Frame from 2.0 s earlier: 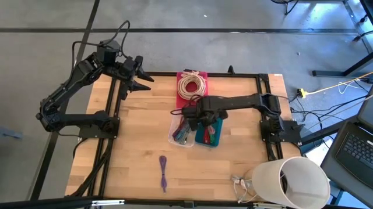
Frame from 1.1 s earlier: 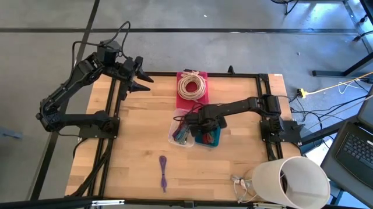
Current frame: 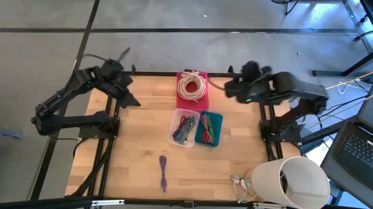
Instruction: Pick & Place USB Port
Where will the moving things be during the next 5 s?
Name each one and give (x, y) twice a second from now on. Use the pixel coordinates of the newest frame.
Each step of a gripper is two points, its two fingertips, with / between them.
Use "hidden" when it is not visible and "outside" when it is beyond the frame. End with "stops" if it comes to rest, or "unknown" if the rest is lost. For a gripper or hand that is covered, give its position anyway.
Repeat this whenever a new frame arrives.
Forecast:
purple bundled cable: (163, 173) (163, 173) (163, 173) (163, 173) (163, 171) (161, 166) (161, 152) (164, 99) (184, 91) (203, 83) (204, 80)
robot's left gripper: (139, 102)/(141, 105) (152, 132)/(156, 132) (159, 161)/(163, 161) (160, 172)/(165, 171) (158, 169)/(164, 169) (161, 168)/(165, 168) (157, 153)/(158, 153) (164, 100)/(164, 100) (182, 82)/(182, 83) (203, 81)/(203, 81) (204, 79)/(204, 79)
robot's right gripper: (232, 75)/(240, 72) (249, 67)/(257, 62) (249, 67)/(257, 61) (249, 68)/(257, 62) (249, 68)/(257, 62) (249, 68)/(257, 62) (248, 69)/(256, 63) (236, 77)/(243, 70) (213, 87)/(217, 78) (205, 90)/(209, 82) (205, 88)/(208, 80)

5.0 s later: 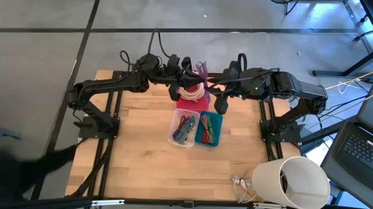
purple bundled cable: (204, 80) (202, 78) (202, 77) (214, 73) (217, 86) (212, 115) (209, 125) stops
robot's left gripper: (204, 79)/(204, 79) (203, 83)/(203, 83) (203, 81)/(203, 82) (205, 76)/(202, 84) (192, 73)/(192, 80) (163, 68)/(167, 75) (153, 63)/(158, 71) (154, 65)/(158, 73) stops
robot's right gripper: (205, 88)/(208, 80) (195, 87)/(197, 83) (199, 82)/(199, 81) (210, 74)/(211, 73) (221, 90)/(221, 89) (206, 119)/(207, 119) (208, 129)/(209, 129) (207, 133)/(208, 133) (207, 130)/(209, 130) (207, 112)/(214, 110) (218, 86)/(220, 85)

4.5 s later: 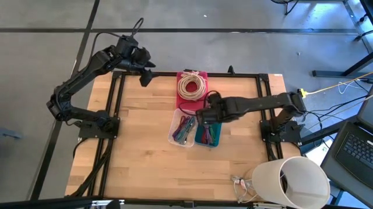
robot's left gripper: (155, 67)/(159, 75) (155, 67)/(159, 75) (155, 67)/(159, 74) (155, 67)/(159, 74) (155, 67)/(159, 74) (155, 67)/(159, 74) (155, 67)/(159, 75) (155, 67)/(159, 75) (155, 67)/(159, 75) (160, 63)/(165, 70) (169, 89)/(169, 100)
robot's right gripper: (207, 112)/(214, 110) (218, 86)/(220, 85) (223, 93)/(223, 93) (242, 117)/(242, 117) (228, 132)/(228, 132) (229, 130)/(229, 130) (232, 122)/(232, 122) (234, 108)/(234, 107) stops

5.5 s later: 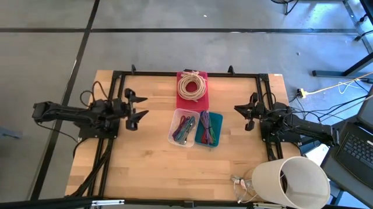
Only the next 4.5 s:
robot's left gripper: (149, 99)/(150, 110) (141, 100)/(141, 111) (148, 109)/(148, 120) stops

